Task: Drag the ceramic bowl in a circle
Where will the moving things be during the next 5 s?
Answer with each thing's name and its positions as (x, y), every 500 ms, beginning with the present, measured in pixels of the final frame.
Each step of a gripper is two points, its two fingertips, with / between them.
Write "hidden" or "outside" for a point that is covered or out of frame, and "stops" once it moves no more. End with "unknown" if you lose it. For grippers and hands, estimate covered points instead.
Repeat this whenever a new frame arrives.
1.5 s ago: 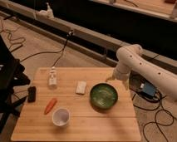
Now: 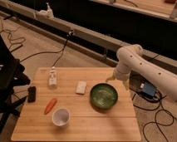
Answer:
green ceramic bowl: (104, 96) (104, 96) (104, 96) (104, 96) (104, 96) (101, 95) (108, 94) (116, 93) (108, 88) (99, 95) (110, 103)
robot's right gripper: (109, 83)/(127, 90) (109, 83)/(127, 90) (106, 85)/(124, 92) (107, 93)/(125, 100) (106, 100)/(120, 107) (111, 99)/(115, 101) (120, 99)/(121, 99) (129, 96)/(130, 97) (120, 92)/(121, 92) (113, 98)/(114, 98) (125, 107)/(126, 107)

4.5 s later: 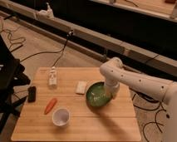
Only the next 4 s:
green ceramic bowl: (99, 95) (110, 103) (112, 93) (99, 89) (96, 99) (109, 99) (110, 91) (102, 93) (108, 97)
robot's right gripper: (113, 98)/(114, 98) (125, 107)/(126, 107) (125, 97)/(126, 97) (112, 93)/(113, 94) (111, 104)/(112, 104) (126, 105)/(127, 105) (122, 95)/(123, 95) (114, 98)/(116, 99) (118, 100)/(128, 105)

